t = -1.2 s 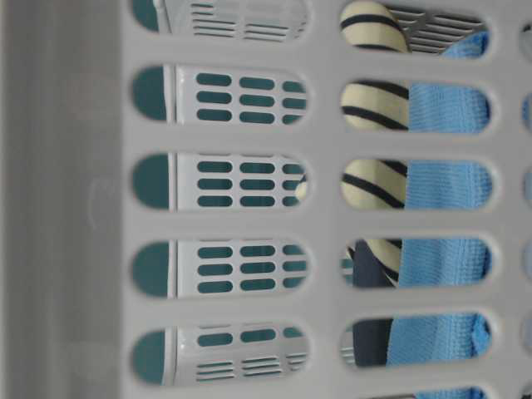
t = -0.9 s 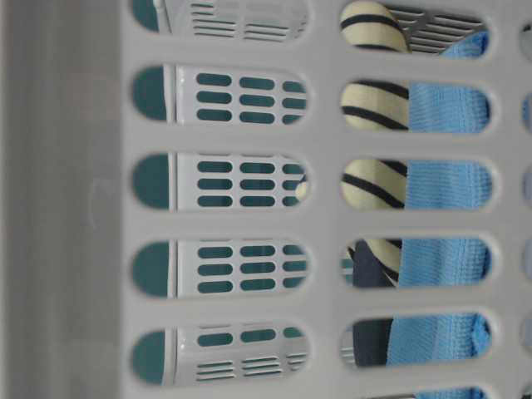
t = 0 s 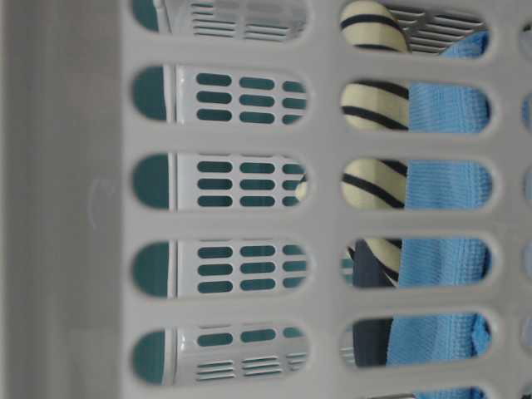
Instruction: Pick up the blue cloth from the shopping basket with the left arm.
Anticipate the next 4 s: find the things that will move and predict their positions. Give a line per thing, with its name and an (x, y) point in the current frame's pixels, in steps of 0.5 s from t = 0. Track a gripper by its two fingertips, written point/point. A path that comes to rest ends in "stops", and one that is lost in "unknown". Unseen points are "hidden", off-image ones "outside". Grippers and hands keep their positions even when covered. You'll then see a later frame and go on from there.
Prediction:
blue cloth: (449, 229) (449, 229) (449, 229) (454, 231) (454, 224) (116, 162) hidden hidden hidden
black robot gripper: outside (204, 218)/(209, 233) (365, 210)/(337, 231) (505, 205)/(505, 231) (504, 202)/(500, 219) outside outside outside outside

